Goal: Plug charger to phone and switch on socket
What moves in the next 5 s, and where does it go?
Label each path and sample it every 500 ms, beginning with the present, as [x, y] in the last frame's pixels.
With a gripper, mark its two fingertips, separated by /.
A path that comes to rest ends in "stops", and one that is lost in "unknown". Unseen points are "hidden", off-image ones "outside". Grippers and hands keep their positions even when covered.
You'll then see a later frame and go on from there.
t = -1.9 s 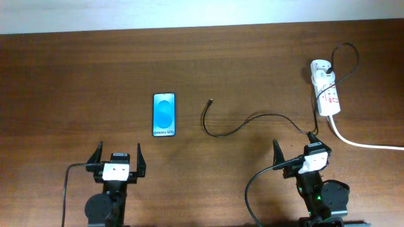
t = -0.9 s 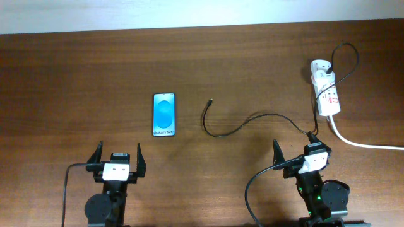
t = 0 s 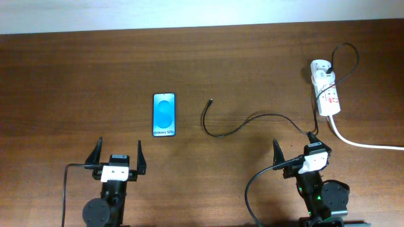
robot's left gripper: [102, 139]/[138, 141] [100, 137]/[137, 139] [103, 124]/[140, 130] [126, 83]/[157, 96] [133, 58]/[160, 66] [139, 63]/[165, 70] [146, 88]/[173, 87] [153, 105]/[180, 105] [151, 110]/[178, 110] [151, 115]/[177, 114] [152, 116]/[176, 115]

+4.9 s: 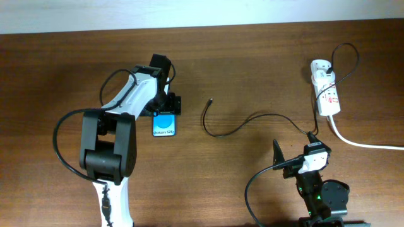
blue-screen smartphone: [164, 115] [162, 114] [165, 108] [170, 101] [178, 96] [184, 90] [183, 80] [182, 78] [182, 78] [182, 79] [180, 83]
robot's left gripper: [151, 116]/[176, 115] [153, 115]/[174, 114] [156, 102]/[177, 100] [163, 104]/[183, 100] [176, 104]/[190, 88] [182, 99]/[188, 77] [182, 90]/[183, 65] [182, 90]/[183, 65] [182, 90]/[183, 65] [182, 90]/[183, 65] [173, 99]/[178, 76]

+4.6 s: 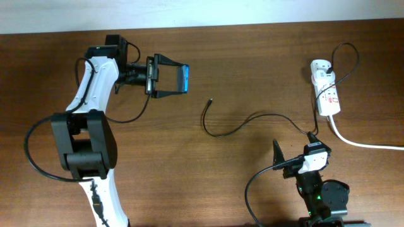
blue-screen smartphone: [182, 79] [180, 84] [177, 90] [178, 90] [179, 90] [187, 93] [193, 99] [195, 100] [198, 102] stops
robot's left gripper: [181, 90]/[183, 66] [166, 105]/[172, 84] [165, 97]/[177, 77] [167, 97]/[179, 76] [168, 96]/[179, 76] [178, 100]/[189, 80] [183, 108]/[192, 87] [193, 110]/[201, 90] [194, 111]/[201, 91] [198, 112]/[206, 91] [198, 112]/[206, 92]
robot's right gripper: [275, 140]/[307, 133] [275, 140]/[307, 133] [276, 137]/[309, 130] [282, 129]/[306, 124] [249, 83]/[265, 96] [217, 88]/[227, 95] [212, 88]/[222, 94] [200, 99]/[210, 103] [203, 99]/[209, 101] stops

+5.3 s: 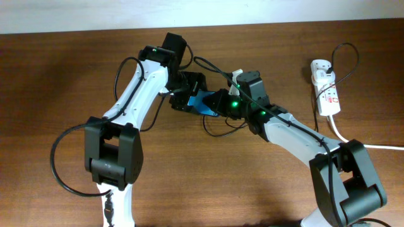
blue-screen smartphone: [201, 102] [208, 100] [218, 96] [248, 103] [244, 91] [240, 79] [239, 74] [241, 69] [239, 67] [224, 61] [209, 55]
robot's left gripper: [199, 112]/[206, 92] [200, 114]/[210, 87] [192, 90]/[208, 69] [192, 76]/[209, 62] [193, 75]/[208, 61] [203, 76]/[213, 62] [217, 79]/[224, 65] [233, 71]/[238, 54] [234, 65]/[237, 57] [235, 60]/[236, 59] [231, 57]/[231, 57]
robot's right gripper: [205, 100]/[205, 100] [212, 96]/[212, 96] [223, 94]/[223, 94] [254, 101]/[254, 101] [258, 97]/[258, 97] [248, 84]/[248, 84] [242, 76]/[242, 76] [243, 71]/[243, 71] [241, 68]/[241, 68] [237, 66]/[237, 66] [236, 62]/[235, 70]

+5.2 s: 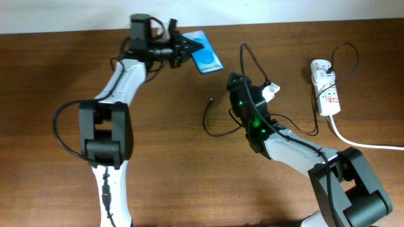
blue-screen smartphone: [203, 52] [167, 48] [145, 47] [146, 47] [148, 47] [158, 49] [187, 56] [205, 62] [215, 66] [222, 69] [222, 69]
robot's left gripper: [204, 47]/[204, 47] [171, 45]/[171, 44] [145, 42]/[145, 41] [149, 42]/[149, 41] [149, 42]/[149, 41] [156, 44]/[156, 43] [196, 52]/[196, 52] [206, 56]/[206, 55] [220, 61]/[220, 61] [225, 63]/[225, 63] [226, 64]/[226, 63]
robot's right gripper: [233, 73]/[236, 87] [217, 82]/[228, 86] [204, 100]/[210, 102] [206, 103]/[209, 105] [207, 104]/[207, 104] [196, 98]/[196, 98] [228, 112]/[228, 112] [219, 110]/[219, 110] [220, 107]/[220, 107] stops

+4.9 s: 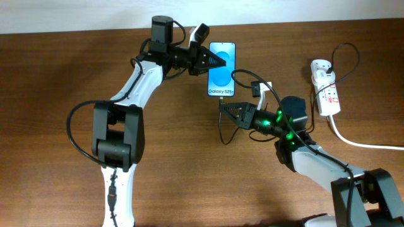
blue-screen smartphone: [222, 69] [223, 69] [224, 70] [225, 70] [225, 69] [225, 70] [205, 66] [192, 79] [178, 92] [175, 95] [174, 96]
black charger cable: [289, 116] [289, 116] [290, 116] [290, 116] [290, 116] [290, 115] [285, 112] [281, 113] [277, 113] stops
robot's left gripper: [225, 63]/[225, 63] [226, 64]/[226, 64] [227, 64]/[227, 64] [228, 64]/[228, 64] [229, 64]/[229, 64] [230, 64]/[230, 64] [208, 62]/[208, 62] [182, 85]/[182, 85] [177, 90]/[178, 90] [172, 92]/[176, 92] [163, 94]/[175, 93]
robot's right gripper: [221, 107]/[221, 107] [221, 106]/[221, 106] [223, 105]/[223, 105] [224, 105]/[224, 105] [225, 104]/[225, 104] [225, 100]/[226, 100] [224, 106]/[228, 108] [224, 108]/[229, 110] [221, 112]/[231, 116] stops

